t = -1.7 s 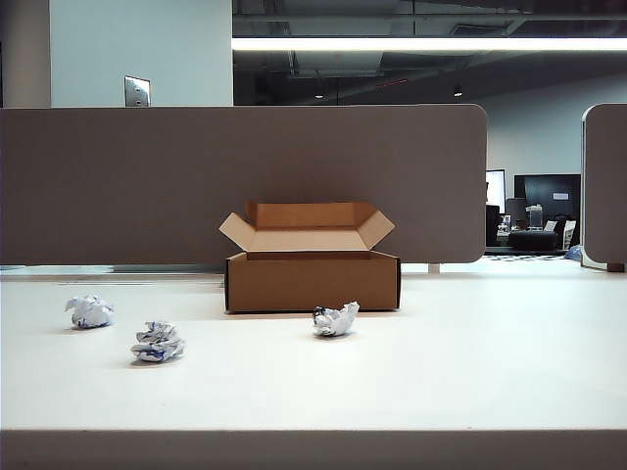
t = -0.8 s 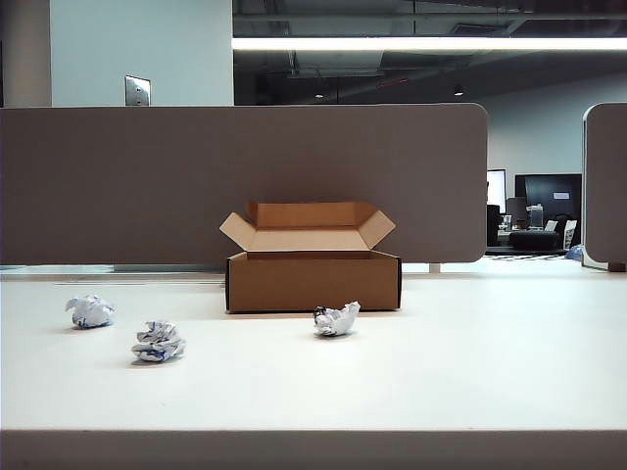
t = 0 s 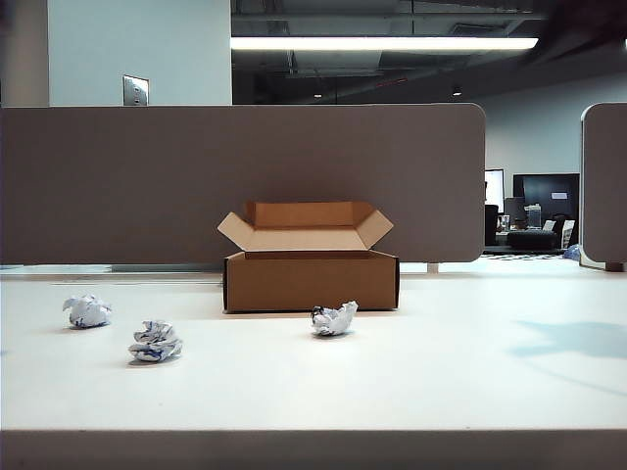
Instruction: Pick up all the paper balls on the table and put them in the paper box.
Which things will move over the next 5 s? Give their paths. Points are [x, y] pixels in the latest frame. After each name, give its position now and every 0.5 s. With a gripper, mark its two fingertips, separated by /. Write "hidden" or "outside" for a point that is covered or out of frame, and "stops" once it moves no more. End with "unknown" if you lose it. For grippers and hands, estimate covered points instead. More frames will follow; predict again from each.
crumpled paper ball: [89, 311] [89, 311] [89, 311] [89, 311] [88, 311] [80, 311] [79, 311] [81, 311] [109, 273] [185, 207] [239, 190]
crumpled paper ball: [335, 319] [335, 319] [335, 319] [335, 319] [335, 319] [335, 319] [337, 319] [340, 319] [330, 291] [327, 224] [334, 188]
robot's left gripper: outside [53, 207]/[54, 207] [78, 243]/[108, 242] [86, 280]/[116, 276] [85, 302]/[115, 307] [71, 307]/[102, 313] [70, 319]/[101, 324] [83, 317]/[97, 319] [98, 296]/[113, 297] [202, 156]/[214, 152] [258, 205]/[272, 200]
robot's right gripper: [522, 63]/[523, 63] [389, 164]/[390, 164] [305, 214]/[355, 220] [300, 261]/[366, 263] [304, 284]/[371, 284] [306, 288]/[373, 289] [297, 315]/[367, 315] [317, 327]/[346, 326] [319, 323]/[340, 323] [306, 181]/[324, 184] [319, 224]/[350, 227]

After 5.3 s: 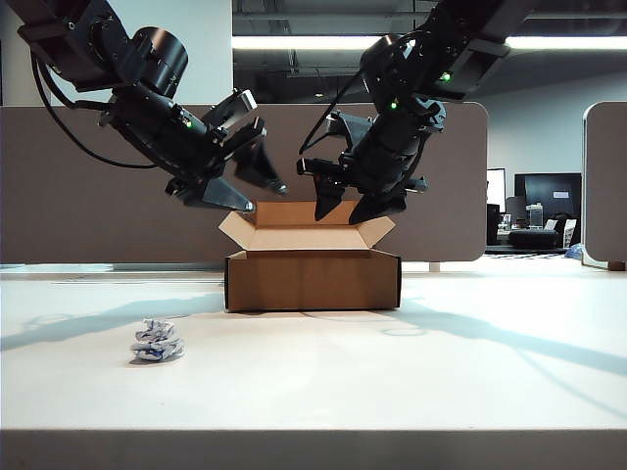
crumpled paper ball: [158, 342] [158, 342] [158, 342] [156, 342] [216, 271] [278, 183] hidden hidden hidden hidden hidden
robot's left gripper: [256, 206]/[286, 191] [194, 215]/[228, 197] [135, 291]/[171, 302] [142, 343]/[181, 353] [161, 348]/[183, 354] [277, 154]/[299, 154] [271, 205]/[306, 205] [229, 76]/[232, 75] outside outside outside
robot's right gripper: [316, 217]/[350, 220] [338, 167]/[374, 172] [379, 115]/[415, 117] [383, 122]/[420, 124] [384, 122]/[420, 124] [411, 128]/[445, 128] [415, 132]/[450, 132] [436, 49]/[471, 53] outside outside outside

